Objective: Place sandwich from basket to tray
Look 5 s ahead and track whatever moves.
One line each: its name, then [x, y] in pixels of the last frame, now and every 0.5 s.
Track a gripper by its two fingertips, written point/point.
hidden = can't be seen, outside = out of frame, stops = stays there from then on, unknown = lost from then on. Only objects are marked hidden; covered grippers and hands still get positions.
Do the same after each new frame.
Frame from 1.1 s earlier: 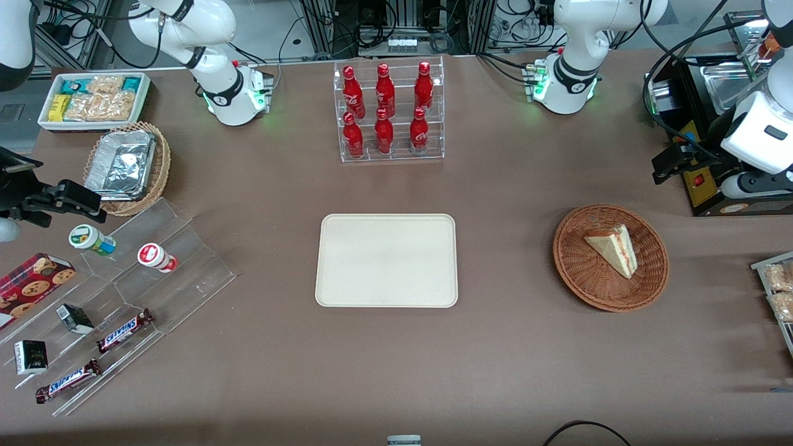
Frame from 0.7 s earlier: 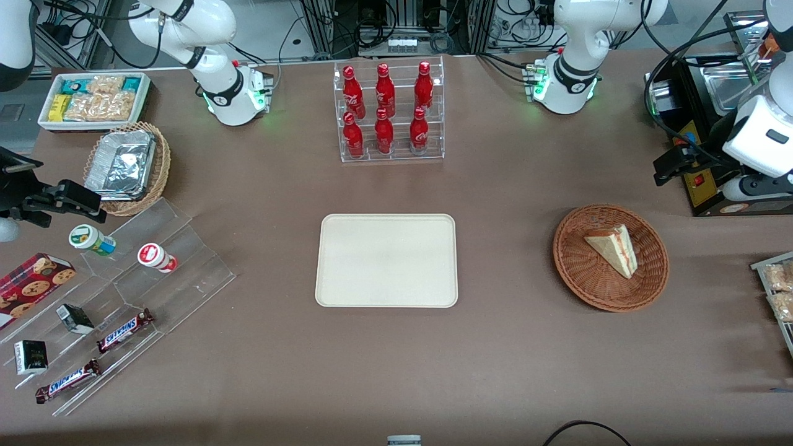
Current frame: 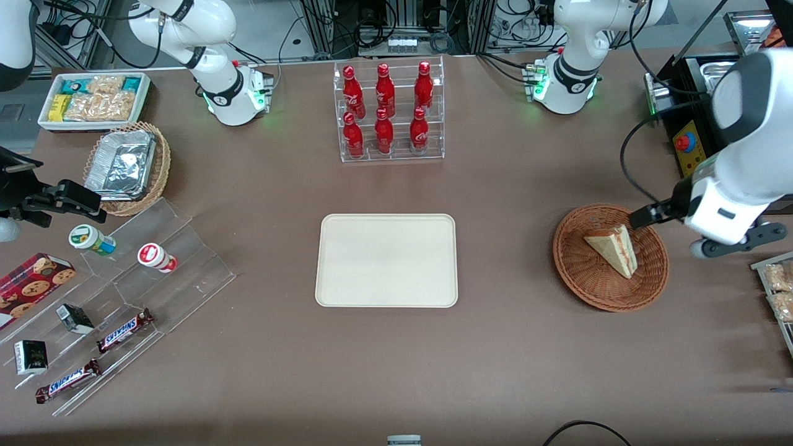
gripper: [634, 225]/[677, 212] [612, 249]/[645, 230] [602, 260]/[628, 236] [608, 255]/[630, 230] [610, 252]/[631, 228] [610, 253]/[631, 228] [611, 253]/[632, 228] [610, 249]/[632, 224] [613, 249]/[632, 222] [611, 253]/[624, 231] [618, 246]/[625, 237]

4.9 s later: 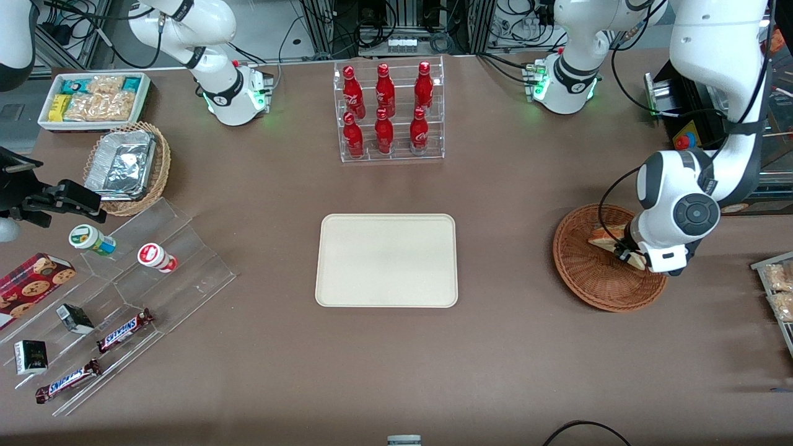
triangular sandwich: [621, 245] [566, 253] [500, 258] [443, 257] [422, 254] stops
gripper: [619, 247]/[625, 237] [563, 251]/[572, 245] [491, 242]/[500, 239] [433, 242]/[440, 242] [421, 243]/[430, 244] [422, 245]/[436, 246] [418, 254]/[448, 253] [476, 251]/[514, 242] [578, 233]/[621, 226] [643, 205]/[690, 198] [656, 185]/[705, 178]

